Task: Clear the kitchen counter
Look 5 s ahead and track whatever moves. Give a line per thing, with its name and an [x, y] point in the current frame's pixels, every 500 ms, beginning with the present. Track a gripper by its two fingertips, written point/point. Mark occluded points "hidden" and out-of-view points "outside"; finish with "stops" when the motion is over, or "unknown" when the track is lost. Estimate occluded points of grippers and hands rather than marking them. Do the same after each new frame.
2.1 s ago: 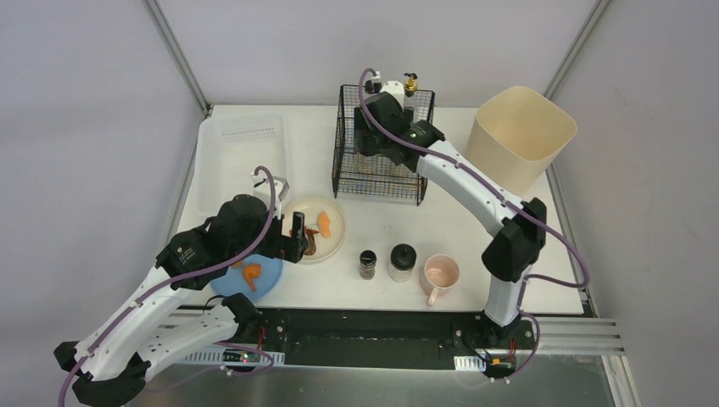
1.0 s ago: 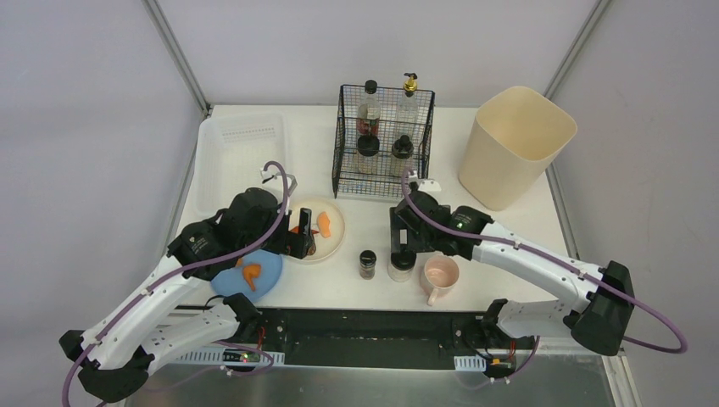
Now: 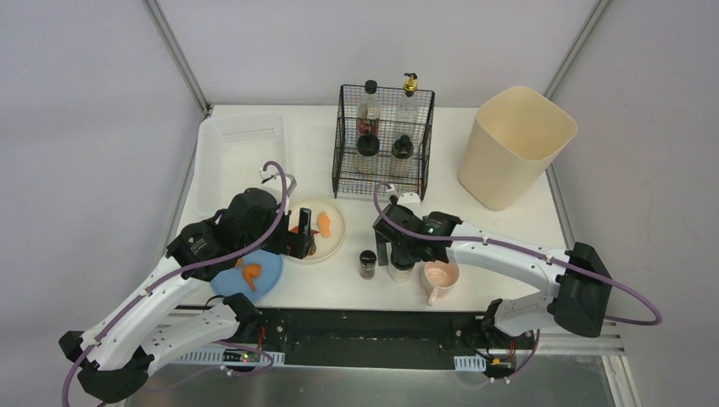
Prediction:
black-lidded jar of white powder: [402, 262] [402, 262] [400, 262] hidden hidden [402, 167] [394, 166] hidden hidden [364, 170] [364, 170]
robot's right gripper: [385, 257]/[417, 253] [386, 260]/[414, 257] [389, 262]/[412, 259] [385, 220]/[409, 218] [393, 171]/[417, 171] [393, 160]/[416, 160] [387, 163]/[409, 163] [371, 168]/[393, 169] [360, 171]/[381, 173] [351, 162]/[379, 165] [354, 164]/[385, 165]

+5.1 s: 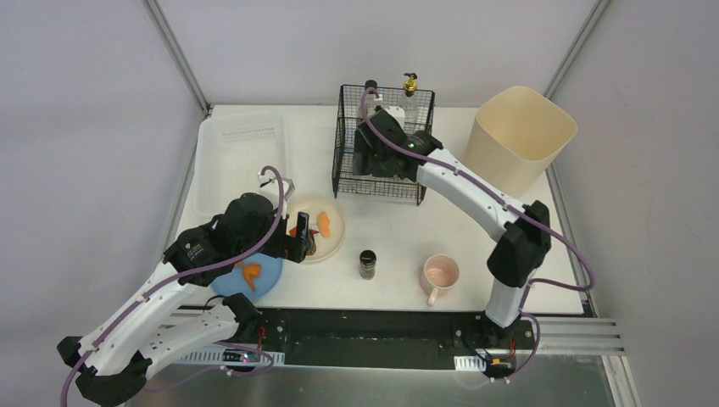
small pepper shaker: [367, 264] [367, 264] [367, 264] [367, 264] [367, 264] [371, 250] [386, 203] [393, 177] [394, 168] [392, 170] [391, 173]
robot's right gripper: [360, 169]/[392, 170] [361, 222]/[392, 217] [355, 255]/[385, 248] [351, 262]/[378, 253] [358, 259]/[375, 254] [363, 247]/[377, 243] [387, 191]/[402, 190] [397, 153]/[412, 155] [393, 157]/[407, 158] [390, 163]/[403, 165] [384, 165]/[405, 167]

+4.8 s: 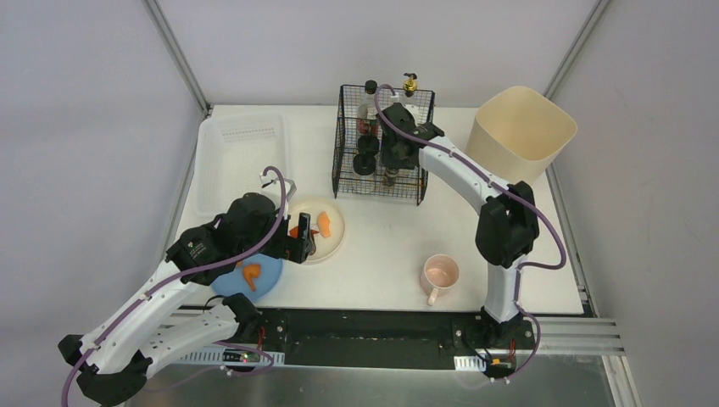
robot's left gripper: [279, 234]/[312, 245] [279, 234]/[312, 245] [279, 234]/[312, 245] [277, 235]/[311, 244] [272, 236]/[306, 241] [272, 249]/[306, 247] [275, 254]/[304, 242] [279, 258]/[301, 240] [274, 261]/[295, 242] stops
robot's right gripper: [388, 163]/[401, 165] [383, 167]/[407, 169] [394, 156]/[422, 160] [413, 182]/[447, 186] [417, 224]/[448, 229] [406, 259]/[435, 262] [379, 259]/[408, 261] [352, 245]/[376, 250] [331, 239]/[346, 245] [332, 242]/[341, 246] [337, 245]/[337, 245]

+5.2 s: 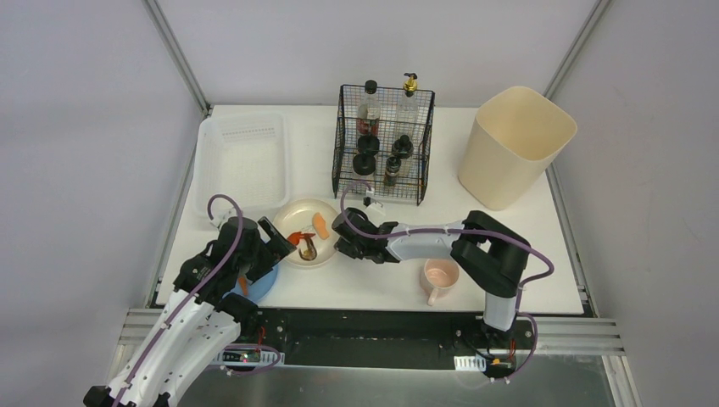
cream plate: [307, 233] [320, 238] [331, 241] [369, 203] [421, 155] [486, 112] [540, 100] [559, 105] [544, 104] [525, 109] [522, 81]
orange salmon piece: [320, 226] [335, 230] [344, 232] [381, 195] [434, 151] [497, 114] [547, 108] [559, 120] [539, 125] [521, 138] hidden
brown shrimp: [308, 247] [325, 254] [336, 259] [372, 222] [419, 174] [476, 131] [523, 118] [539, 124] [522, 125] [508, 133] hidden
red toy drumstick: [298, 238] [312, 246] [321, 252] [357, 213] [406, 162] [467, 116] [516, 105] [535, 114] [523, 117] [508, 126] hidden
robot's left gripper: [270, 265]/[293, 246] [268, 266]/[293, 249] [265, 264]/[291, 246] [265, 265]/[291, 247] [267, 263]/[294, 247] [273, 264]/[300, 248] [278, 263]/[305, 250] [282, 261]/[309, 248] stops
robot's right gripper: [337, 246]/[337, 246] [352, 249]/[352, 249] [366, 249]/[366, 249] [403, 217]/[403, 217] [453, 175]/[453, 175] [509, 145]/[509, 145] [569, 129]/[569, 129] [589, 137]/[589, 137] [578, 123]/[578, 123] [563, 119]/[563, 119] [560, 91]/[560, 91]

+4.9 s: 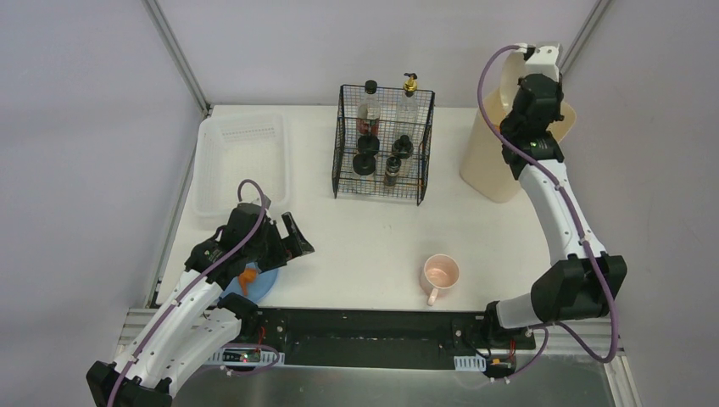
cream plate: [521, 83] [527, 63] [531, 56] [453, 107] [398, 153] [359, 186] [338, 202] [328, 206] [328, 206] [320, 192] [295, 161]
robot's left gripper: [286, 260]/[312, 248] [288, 261]/[314, 249] [291, 252]/[316, 241] [291, 230]/[316, 219] [289, 224]/[315, 212] [289, 224]/[314, 211] [289, 224]/[312, 212] [295, 222]/[306, 217] [298, 219]/[299, 219] [295, 214]/[296, 213] [274, 179]/[275, 178]
robot's right gripper: [561, 93]/[561, 93] [554, 83]/[554, 83] [574, 76]/[574, 76] [495, 121]/[495, 121] [430, 169]/[430, 169] [397, 194]/[397, 194] [376, 205]/[376, 205] [366, 208]/[366, 208] [363, 208]/[367, 208] [365, 204]/[385, 207] [386, 222]/[407, 225]

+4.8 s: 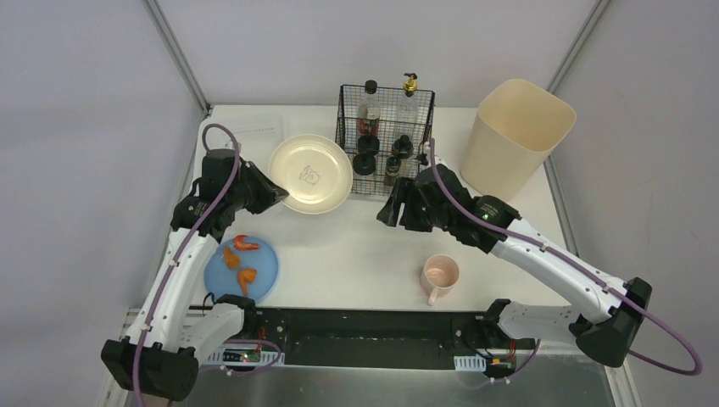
cream plate: [310, 174] [263, 131] [244, 138] [245, 148] [249, 151] stops
robot's left gripper: [285, 192]/[286, 192] [252, 158]/[252, 157] [235, 163]/[235, 162] [238, 176]/[238, 175] [247, 175]/[249, 162] [244, 179]/[249, 150] [248, 167]/[256, 137] [244, 193]/[262, 168] [229, 213]/[254, 191] [218, 220]/[245, 198] [219, 221]/[246, 199]
robot's right gripper: [379, 216]/[400, 219] [394, 229]/[414, 232] [397, 236]/[418, 238] [394, 244]/[415, 247] [394, 249]/[414, 251] [395, 250]/[416, 251] [372, 247]/[394, 247] [329, 254]/[351, 254] [289, 264]/[310, 264] [275, 264]/[291, 266] [267, 265]/[276, 267]

